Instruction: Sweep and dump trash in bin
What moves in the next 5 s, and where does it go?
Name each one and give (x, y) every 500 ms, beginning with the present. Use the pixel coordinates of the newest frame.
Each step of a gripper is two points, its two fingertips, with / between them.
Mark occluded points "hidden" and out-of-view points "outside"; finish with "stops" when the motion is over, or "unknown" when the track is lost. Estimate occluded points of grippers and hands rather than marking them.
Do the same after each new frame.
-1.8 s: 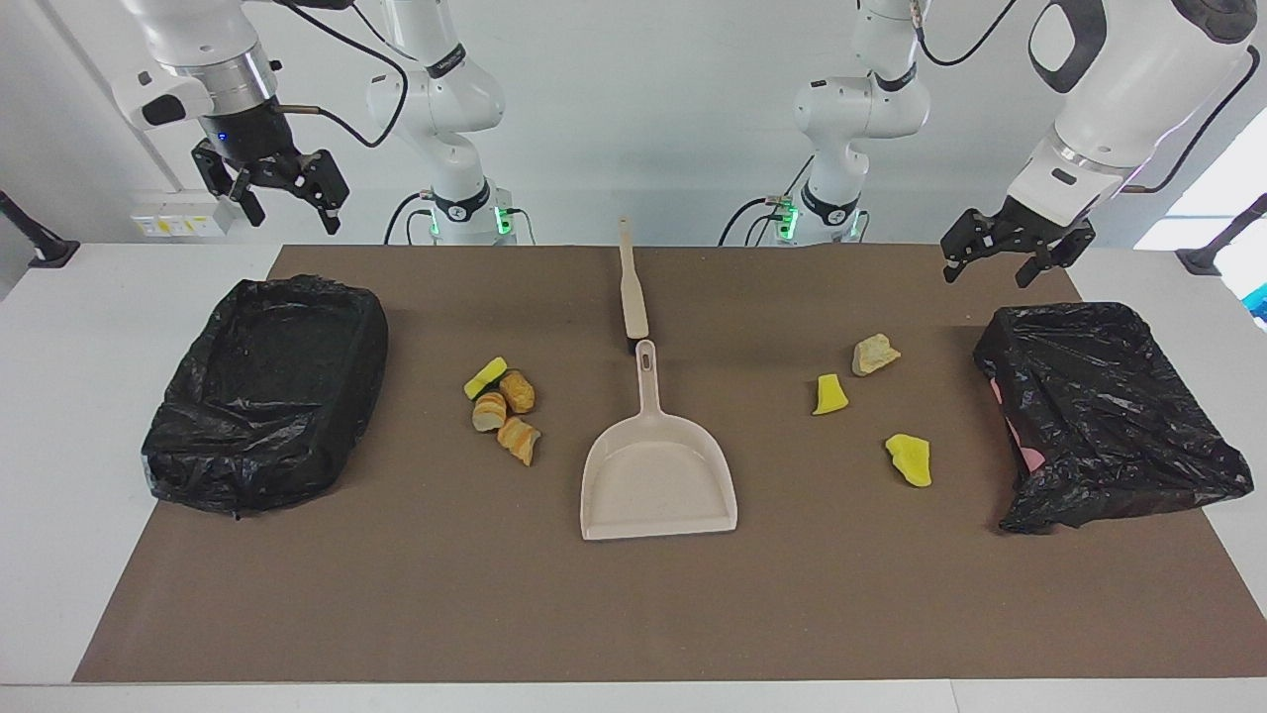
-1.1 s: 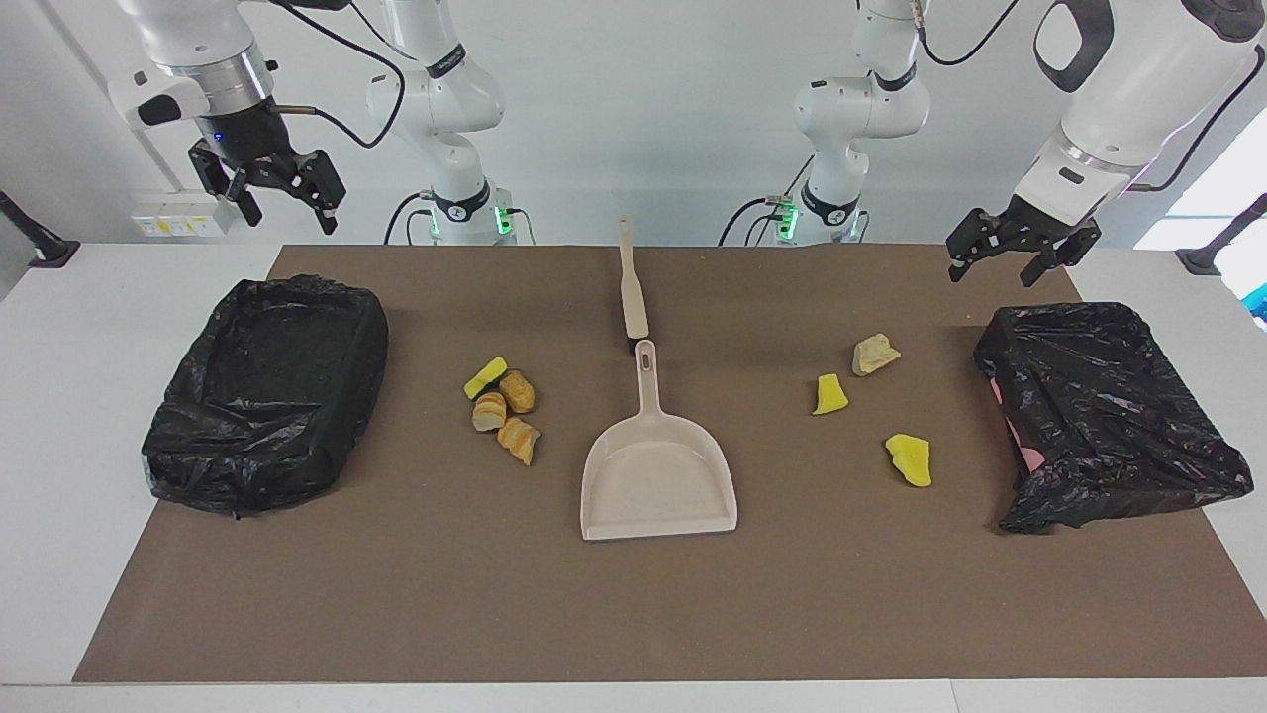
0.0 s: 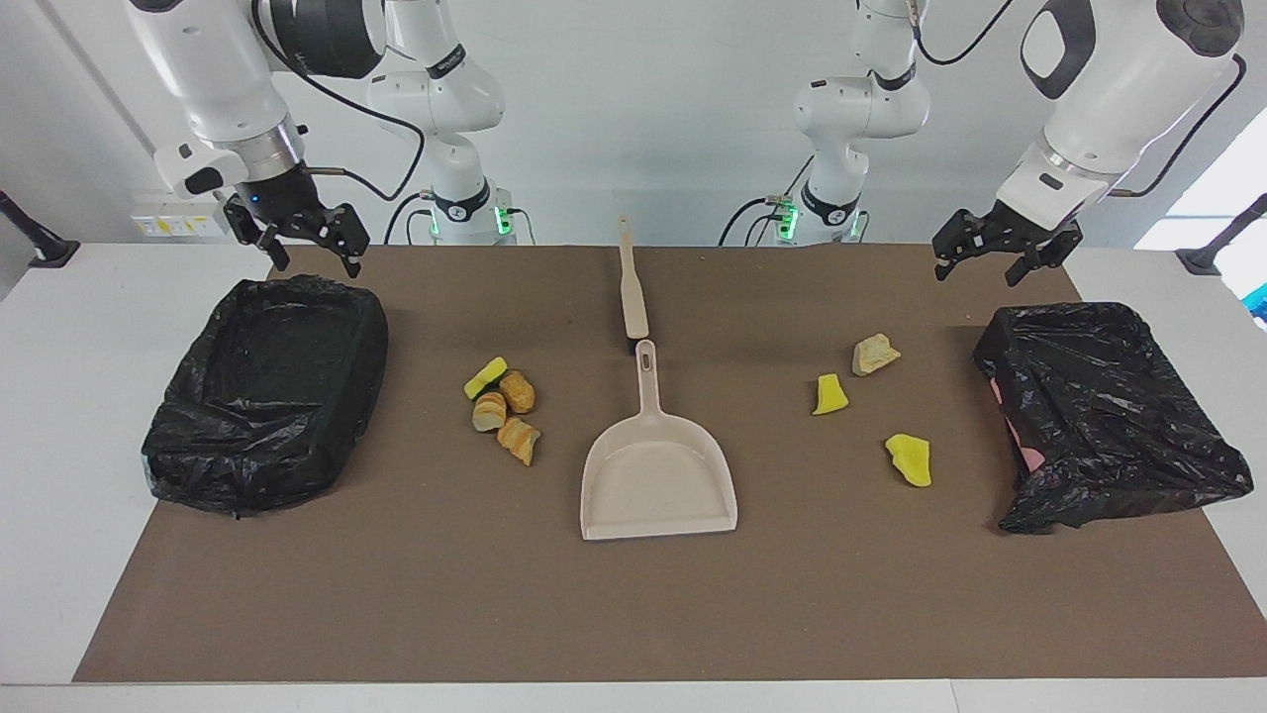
beige dustpan: (657, 463) (657, 463) (657, 463) (657, 463) (657, 463) (657, 463) (657, 463) (654, 465) (635, 444) (625, 411) (665, 384)
beige hand brush: (631, 291) (631, 291) (631, 291) (631, 291) (631, 291) (631, 291) (631, 291) (666, 309) (724, 336) (796, 361) (877, 348)
robot's left gripper: (944, 275)/(1009, 280) (890, 286)/(951, 296) (777, 291)/(829, 308) (684, 283)/(733, 296) (613, 254)/(658, 262) (609, 260)/(632, 263) (623, 264)/(636, 265) (655, 275)/(668, 274) (698, 302)/(712, 300) (758, 323)/(771, 318) (843, 324)/(855, 316)
robot's right gripper: (287, 266)/(353, 273) (335, 306)/(401, 308) (419, 353)/(482, 354) (503, 383)/(564, 380) (558, 395)/(617, 396) (609, 387)/(665, 384) (617, 396)/(670, 392) (630, 392)/(649, 390) (593, 395)/(610, 387) (538, 362)/(551, 348) (591, 352)/(599, 337)

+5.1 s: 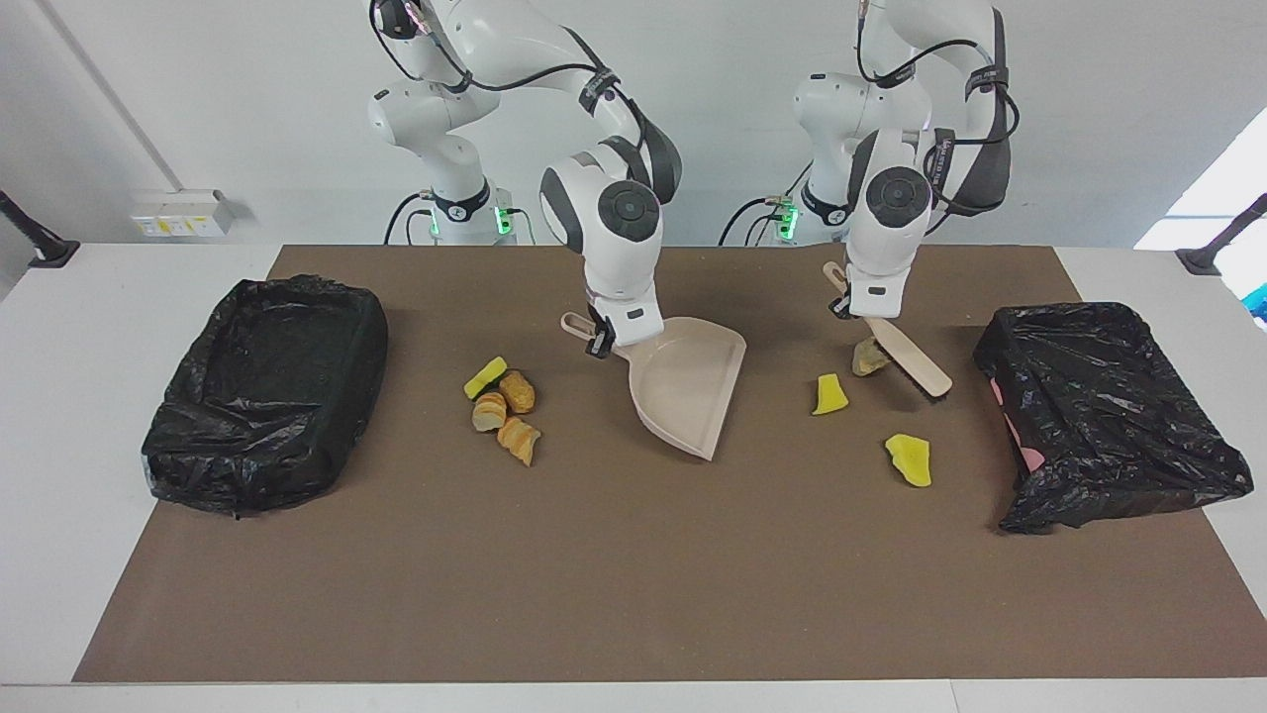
beige hand brush: (897, 341) (893, 325) (845, 348) (816, 370) (830, 380) (803, 374) (748, 355) (786, 363) (901, 396) (905, 414) (828, 407)
pale bread piece: (875, 355) (873, 351) (817, 372) (775, 386) (771, 386) (759, 382) (721, 370) (675, 365) (672, 366) stops
small yellow sponge piece: (830, 394) (830, 394) (807, 406) (788, 416) (780, 420) (762, 413) (722, 396) (653, 388) (652, 388) (646, 385) (636, 386)
large yellow sponge piece: (909, 459) (909, 459) (909, 459) (909, 459) (909, 459) (909, 459) (909, 459) (909, 459) (906, 459) (889, 459) (797, 439)
robot's left gripper: (853, 317)/(865, 308) (853, 302)/(863, 293) (795, 320)/(807, 314) (781, 333)/(794, 331) (822, 342)/(836, 341) (797, 336)/(811, 337) (741, 313)/(755, 316) (780, 320)/(794, 323) (891, 352)/(907, 352) (911, 375)/(926, 375) (822, 367)/(836, 370)
robot's right gripper: (602, 352)/(610, 337) (631, 344)/(638, 330) (621, 350)/(628, 336) (618, 348)/(626, 335) (617, 347)/(625, 334) (615, 346)/(624, 333) (613, 345)/(622, 332) (613, 345)/(621, 331) (612, 344)/(620, 331) (608, 343)/(617, 329) (605, 335)/(617, 325)

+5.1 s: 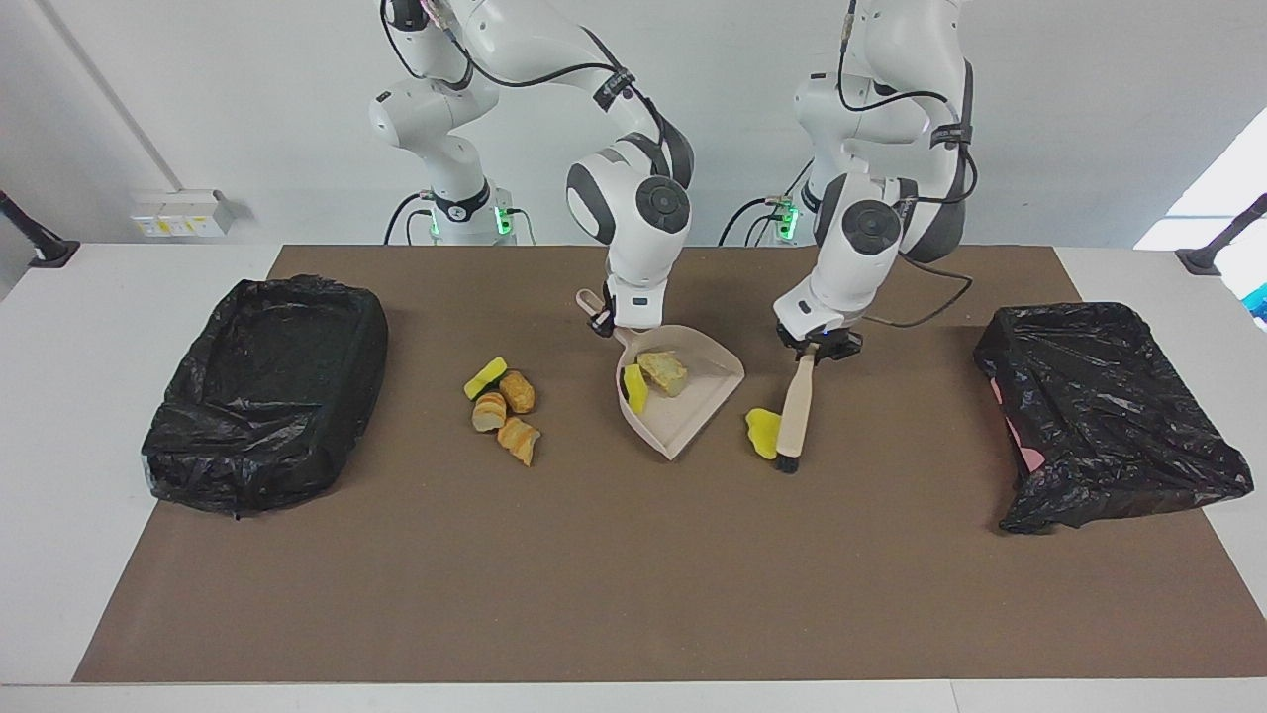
beige dustpan: (671, 382) (671, 382) (664, 378) (654, 376) (649, 376) (647, 377) (639, 381) (601, 391) (462, 367) (271, 340) (203, 331)
beige hand brush: (798, 402) (719, 357) (754, 344) (748, 331) (721, 297) (724, 288) (734, 261) (759, 284) (749, 295) (706, 294) (695, 303)
pale bread piece: (663, 370) (661, 370) (658, 370) (646, 366) (640, 366) (637, 367) (629, 371) (591, 379) (456, 357) (267, 328) (197, 319)
small yellow sponge piece: (633, 386) (631, 386) (629, 384) (618, 382) (610, 382) (607, 383) (599, 387) (556, 397) (413, 379) (221, 352) (171, 347)
large yellow sponge piece: (764, 432) (695, 397) (713, 384) (710, 376) (693, 365) (690, 361) (681, 369) (650, 375) (520, 343) (326, 308) (253, 297)
robot's left gripper: (799, 360)/(813, 363) (733, 322)/(745, 329) (780, 309)/(793, 317) (761, 291)/(773, 298) (737, 261)/(750, 267) (740, 249)/(753, 255) (750, 223)/(761, 230) (770, 241)/(783, 246) (739, 259)/(752, 259) (686, 262)/(699, 261) (670, 274)/(697, 270)
robot's right gripper: (606, 334)/(618, 323) (606, 332)/(618, 322) (603, 329)/(615, 319) (593, 325)/(605, 316) (586, 325)/(599, 316) (585, 325)/(597, 315) (578, 328)/(591, 318) (538, 336)/(552, 326) (390, 316)/(406, 303) (177, 293)/(194, 280) (86, 298)/(99, 282)

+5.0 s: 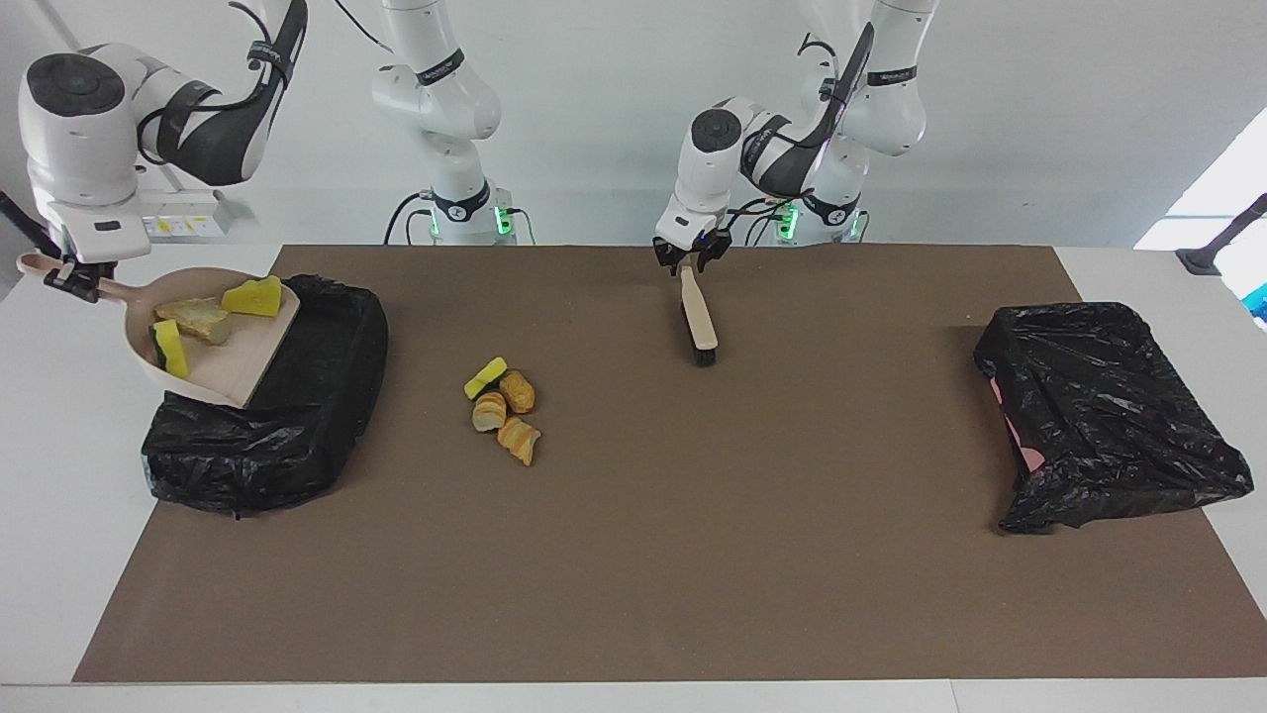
beige dustpan: (204, 331) (194, 332) (185, 322) (181, 321) (186, 335) (186, 342) (187, 327) (193, 323) (260, 332) (378, 350) (510, 369)
pale bread piece: (196, 319) (223, 319) (230, 307) (286, 323) (320, 334) (325, 337) (325, 337) (325, 337) (325, 337) hidden (325, 337)
small yellow sponge piece: (170, 347) (189, 352) (203, 340) (245, 332) (277, 346) (278, 366) stops
large yellow sponge piece: (253, 297) (245, 294) (234, 281) (227, 279) (230, 301) (230, 315) (258, 320) (277, 341) hidden hidden (281, 343)
robot's left gripper: (671, 274)/(695, 270) (689, 306)/(735, 299) (755, 350)/(807, 349) (866, 343)/(922, 349) (923, 287)/(988, 296) (936, 285)/(1002, 292) stops
robot's right gripper: (87, 297)/(100, 281) (76, 307)/(85, 290) (71, 300)/(77, 281) (67, 286)/(73, 267) (90, 300)/(97, 283) (86, 312)/(89, 295) (93, 266)/(99, 251) (97, 256)/(106, 243) (152, 264)/(167, 255) (293, 283)/(313, 276) (470, 296)/(490, 291)

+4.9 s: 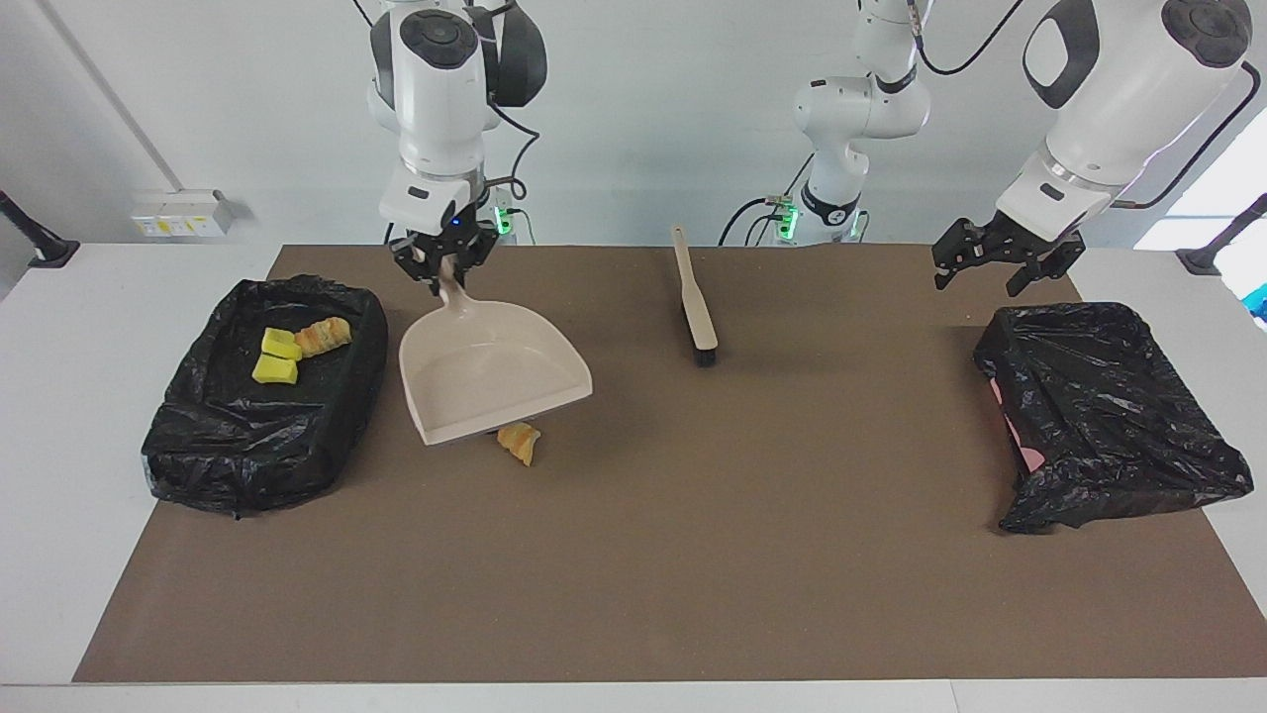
beige dustpan: (489, 360) (597, 404) (688, 461) (709, 483) (707, 490) (707, 491) (707, 491) (707, 491) (707, 491) (707, 492) (724, 496)
beige hand brush: (695, 303) (695, 303) (695, 303) hidden hidden (695, 303) (695, 303) (695, 303) (695, 303) (692, 303) (670, 308)
robot's left gripper: (943, 284)/(1010, 290) (941, 284)/(1008, 290) (938, 281)/(1005, 288) (936, 280)/(1003, 288) (927, 293)/(995, 301) (906, 341)/(974, 350) (789, 403)/(851, 410) (714, 416)/(773, 421) (668, 415)/(720, 418) (686, 408)/(716, 409) (706, 414)/(725, 415)
robot's right gripper: (435, 291)/(455, 286) (572, 326)/(592, 323) (671, 382)/(690, 380) (687, 405)/(707, 403) (683, 414)/(703, 412) (661, 376)/(719, 370) (661, 265)/(714, 255) (662, 256)/(707, 245) (658, 258)/(701, 248) (669, 263)/(685, 258) (658, 275)/(671, 272)

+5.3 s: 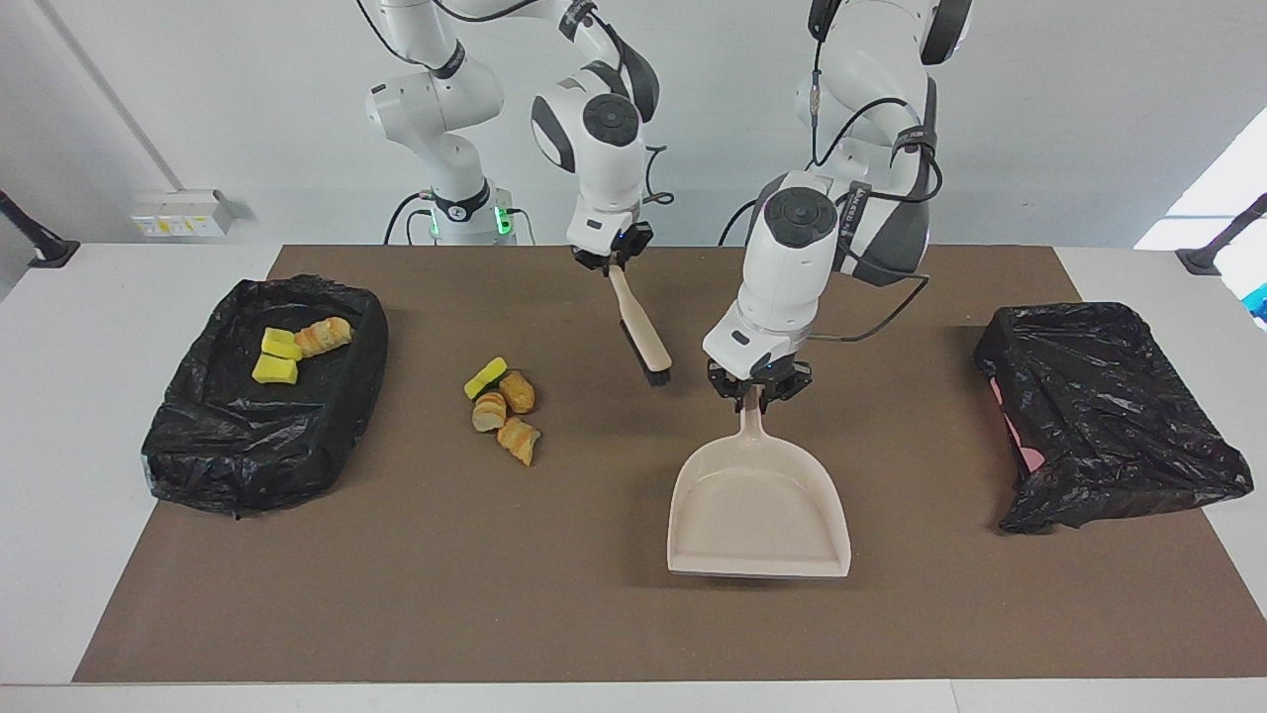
beige dustpan: (756, 501) (788, 451) (758, 426) (709, 395) (684, 385) (669, 383) (655, 381) (656, 387) (661, 397) stops
beige hand brush: (636, 319) (527, 355) (460, 378) (458, 379) (495, 370) (540, 359) (585, 347) (577, 352) (573, 380) (576, 380) (576, 364)
narrow yellow-green sponge piece: (485, 376) (485, 376) (485, 376) (488, 373) (521, 365) (565, 355) (609, 345) (626, 353) (632, 361) stops
round brown bread piece: (517, 390) (517, 390) (517, 390) (517, 390) (547, 381) (589, 369) (631, 357) (647, 363) (654, 371) stops
striped bread piece: (489, 410) (489, 410) (489, 410) (490, 410) (527, 406) (576, 400) (626, 394) (645, 403) (652, 413) stops
golden croissant piece: (519, 440) (519, 440) (519, 440) (519, 440) (544, 436) (578, 430) (612, 425) (622, 432) (624, 441) (642, 441) (655, 438)
robot's left gripper: (740, 408)/(760, 409) (812, 355)/(833, 363) (826, 364)/(840, 378) (779, 350)/(788, 365) (746, 342)/(752, 356) (716, 337)/(722, 350) (713, 345)/(717, 357) (723, 352)/(729, 365) (733, 369)/(739, 382) (735, 371)/(741, 384) (752, 378)/(758, 392)
robot's right gripper: (604, 273)/(617, 269) (509, 305)/(524, 303) (453, 321)/(468, 321) (444, 320)/(458, 320) (498, 321)/(512, 319) (564, 317)/(578, 315) (588, 295)/(602, 292) (555, 294)/(569, 290) (517, 340)/(531, 335) (570, 331)/(583, 326) (537, 281)/(552, 279)

